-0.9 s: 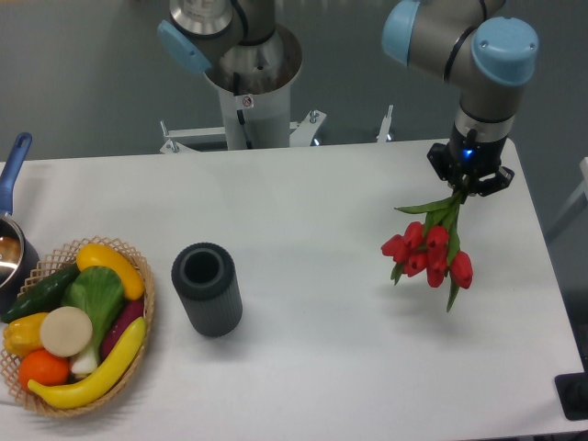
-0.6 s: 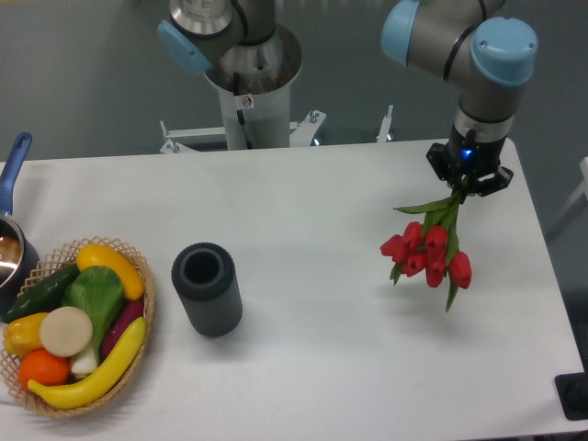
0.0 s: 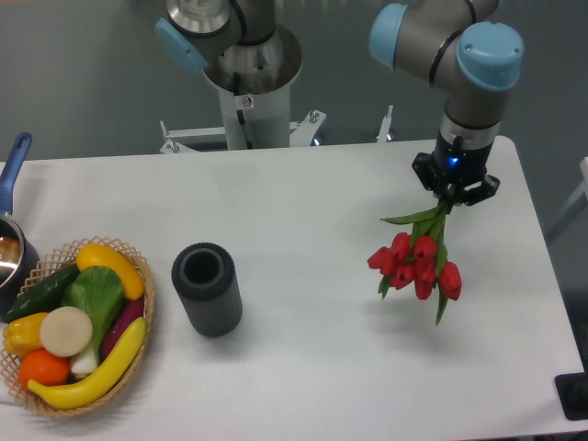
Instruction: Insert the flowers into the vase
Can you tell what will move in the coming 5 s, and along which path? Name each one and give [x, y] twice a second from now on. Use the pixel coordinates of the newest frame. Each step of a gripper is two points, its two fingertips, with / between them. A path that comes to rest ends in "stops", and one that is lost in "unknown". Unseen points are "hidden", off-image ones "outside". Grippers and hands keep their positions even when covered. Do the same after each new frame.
red tulip bouquet: [419, 256] [396, 280] [346, 307] [282, 277] [218, 248] [154, 219] [151, 225] [147, 232] [148, 241] [153, 252] [158, 263]
gripper: [447, 206]/[445, 205] [419, 233]/[417, 232] [364, 268]/[361, 266] [313, 272]/[310, 270] [254, 259]/[249, 254] [190, 245]/[185, 238] [173, 243]/[168, 236] [175, 252]/[171, 245] [181, 264]/[175, 255] [180, 267]/[174, 257] [188, 272]/[176, 255]

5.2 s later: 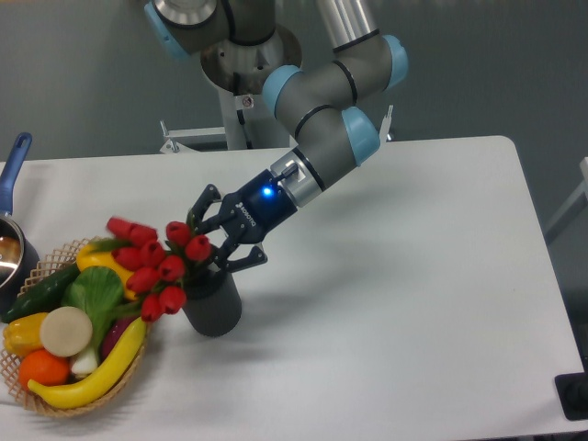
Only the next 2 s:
gripper: [193, 276]/[177, 251] [240, 266]/[205, 225] [316, 236]/[269, 202] [425, 204]/[369, 182] [498, 185]/[442, 177]

